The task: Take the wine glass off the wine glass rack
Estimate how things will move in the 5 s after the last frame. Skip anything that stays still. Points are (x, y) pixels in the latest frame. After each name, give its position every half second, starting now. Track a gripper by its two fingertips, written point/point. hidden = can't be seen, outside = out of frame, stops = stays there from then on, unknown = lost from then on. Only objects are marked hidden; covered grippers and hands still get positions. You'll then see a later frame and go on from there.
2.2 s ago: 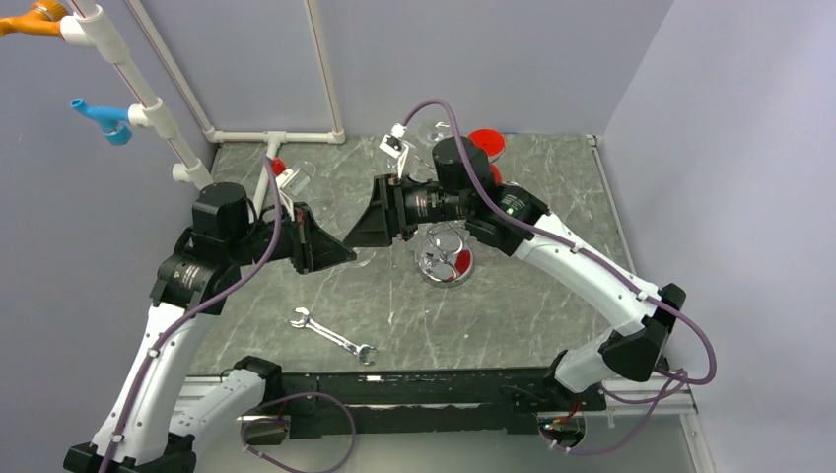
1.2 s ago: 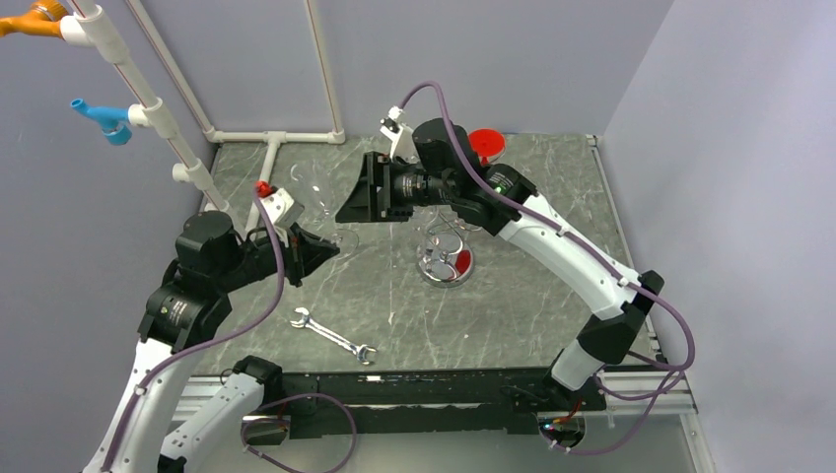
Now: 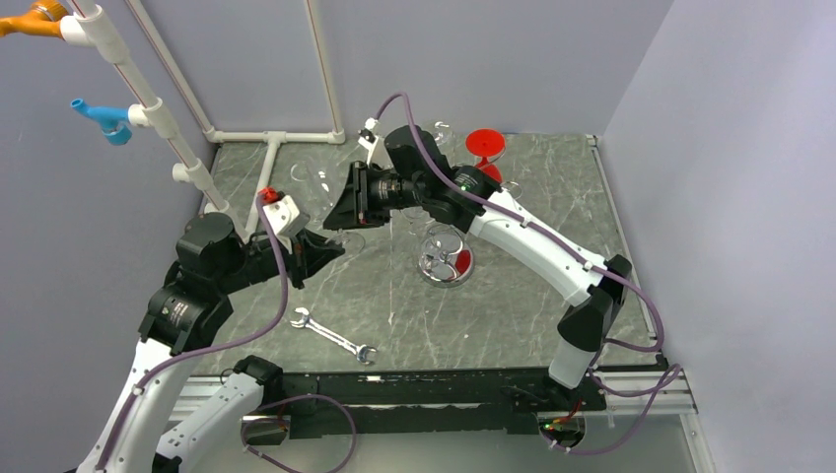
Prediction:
clear wine glass: (323, 201) (325, 194) (321, 191) (323, 195) (326, 193) (331, 194) (335, 194) (333, 205) (333, 213) (334, 219) (327, 226)
robot's left gripper: (344, 246)/(344, 246) (341, 244)/(342, 247) (328, 227)/(353, 262) (315, 214)/(346, 242) (312, 206)/(347, 220) (315, 196)/(348, 205) (320, 192)/(352, 198) (325, 194)/(351, 201) (322, 189)/(346, 199) (323, 194)/(345, 209) (326, 195)/(349, 209)
robot's right gripper: (325, 226)/(330, 226) (325, 224)/(326, 224) (326, 226)/(327, 226) (331, 232)/(332, 232) (336, 231)/(338, 231) (343, 236)/(345, 236) (346, 239)/(347, 238) (347, 249)/(348, 248) (349, 252)/(349, 251) (356, 251)/(357, 249) (356, 256)/(357, 254)

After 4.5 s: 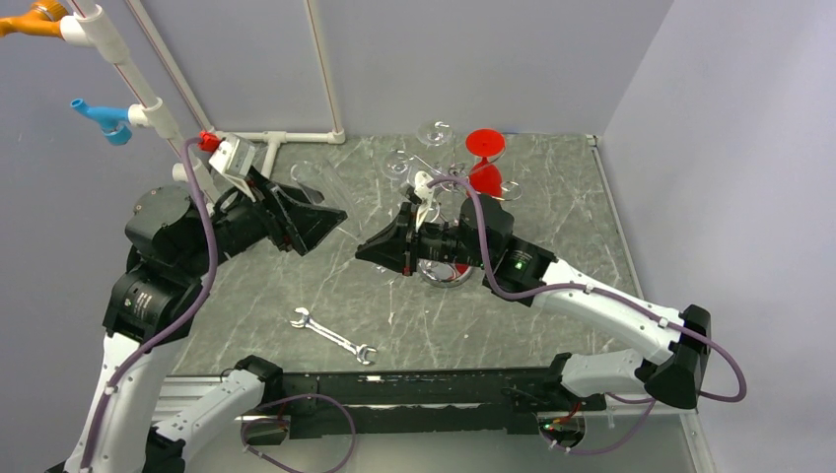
clear wine glass: (334, 220) (327, 226) (324, 229) (323, 232) (323, 232) (323, 230) (323, 224) (322, 219) (320, 217) stops
robot's left gripper: (323, 194)/(346, 210) (326, 195)/(348, 209) (330, 205)/(349, 217) (333, 210)/(354, 225) (338, 213)/(352, 225) (336, 212)/(351, 223) (328, 208)/(345, 219) (311, 199)/(332, 208) (302, 197)/(326, 204) (304, 193)/(329, 197) (300, 200)/(324, 202)
robot's right gripper: (356, 251)/(357, 249) (356, 256)/(357, 254) (359, 257)/(360, 255) (359, 258)/(360, 256) (358, 259)/(359, 257) (355, 264)/(360, 249) (353, 272)/(362, 241) (359, 263)/(372, 226) (367, 253)/(388, 213) (411, 213)/(412, 179) (464, 200)/(438, 160)

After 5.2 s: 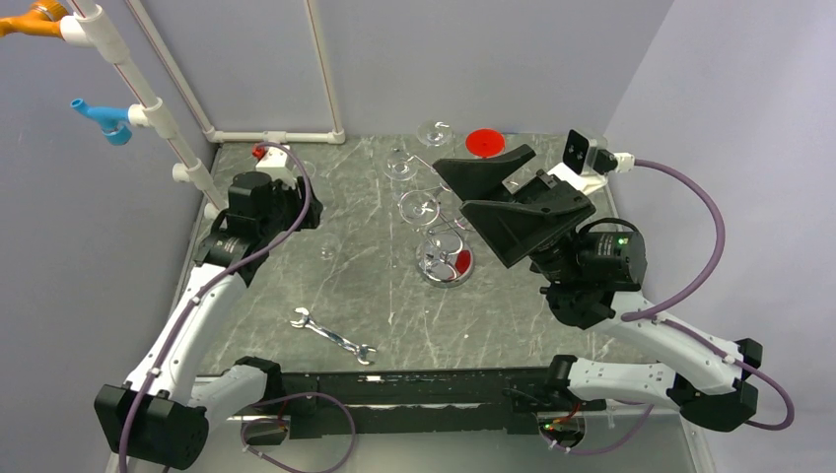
robot's left gripper: (296, 204)/(320, 205) (294, 206)/(317, 206) (286, 206)/(309, 204) (284, 207)/(307, 206) (287, 209)/(310, 208) (285, 209)/(311, 208) (279, 215)/(316, 211) (263, 205)/(304, 201) (265, 195)/(304, 193) (294, 187)/(324, 192) (292, 186)/(320, 191)
robot's right gripper: (464, 199)/(437, 160) (459, 200)/(431, 157) (456, 187)/(450, 162) (444, 183)/(455, 168) (436, 189)/(451, 174) (439, 193)/(455, 178) (431, 194)/(449, 180) (421, 191)/(444, 177) (412, 201)/(443, 190) (417, 218)/(447, 221) (416, 212)/(437, 230)

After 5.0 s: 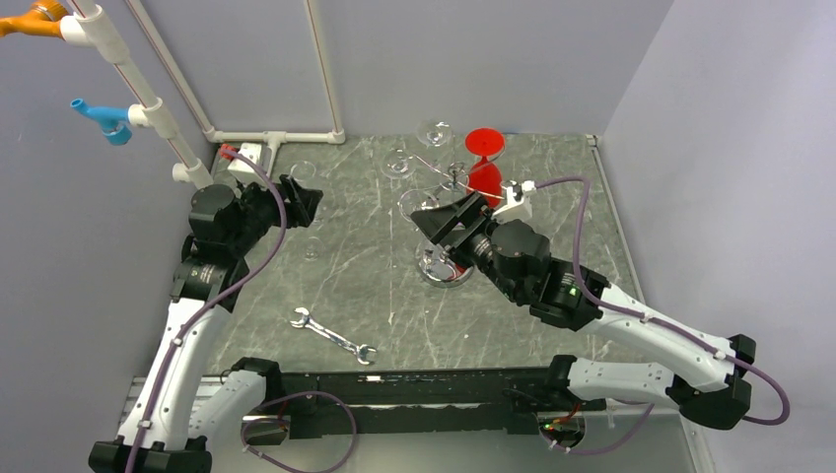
robot's right gripper: (416, 212)/(436, 230) (415, 208)/(430, 228) (405, 210)/(422, 236) (414, 207)/(429, 233) (421, 199)/(431, 218) (423, 197)/(431, 212) (420, 201)/(426, 211) (422, 205)/(423, 206) (424, 207)/(425, 208) (426, 203)/(427, 204) (421, 200)/(422, 201)

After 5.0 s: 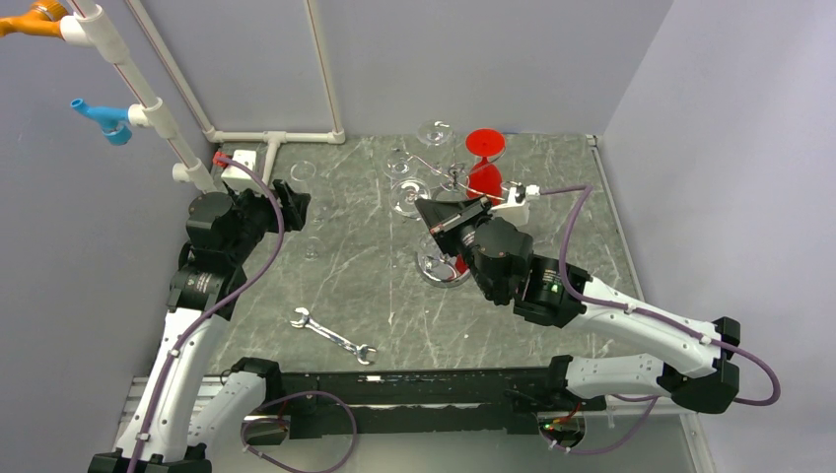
clear wine glass: (423, 220) (418, 220) (414, 220) (416, 217) (419, 215) (423, 213) (429, 212) (432, 217) (435, 222) (438, 226) (438, 231)
robot's left gripper: (278, 191)/(307, 194) (278, 191)/(307, 194) (278, 191)/(307, 194) (278, 191)/(307, 194) (278, 191)/(308, 194) (278, 191)/(308, 194) (279, 192)/(308, 195) (279, 192)/(308, 195) (280, 193)/(309, 196) (284, 193)/(313, 197) (298, 197)/(327, 205)
robot's right gripper: (420, 200)/(421, 201) (414, 200)/(415, 201) (409, 201)/(410, 202) (409, 197)/(410, 198) (413, 191)/(414, 193) (419, 186)/(419, 187) (427, 188)/(428, 189) (435, 190)/(436, 191) (441, 199)/(441, 200) (440, 204)/(441, 205) (441, 209)/(442, 210)

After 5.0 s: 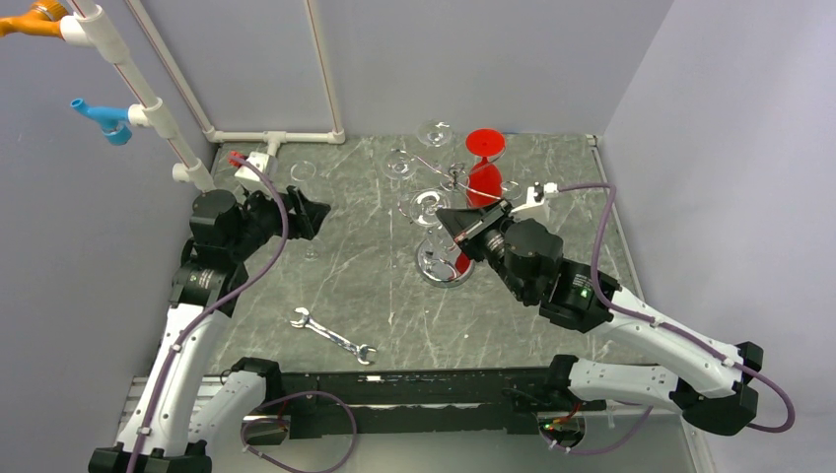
clear wine glass: (438, 231) (432, 239) (422, 251) (412, 263) (406, 265) (400, 266) (397, 264) (395, 261) stops
robot's left gripper: (299, 198)/(328, 205) (318, 210)/(342, 220) (329, 230)/(346, 242) (343, 255)/(353, 266) (356, 268)/(360, 279) (364, 274)/(366, 279) (362, 269)/(366, 275) (363, 271)/(365, 276) (362, 275)/(363, 276) stops
robot's right gripper: (441, 210)/(442, 211) (432, 224)/(433, 225) (419, 242)/(420, 242) (395, 263)/(396, 263) (385, 267)/(386, 266) (376, 270)/(376, 270) (370, 262)/(370, 262) (366, 257)/(367, 257) (364, 257)/(365, 256) stops

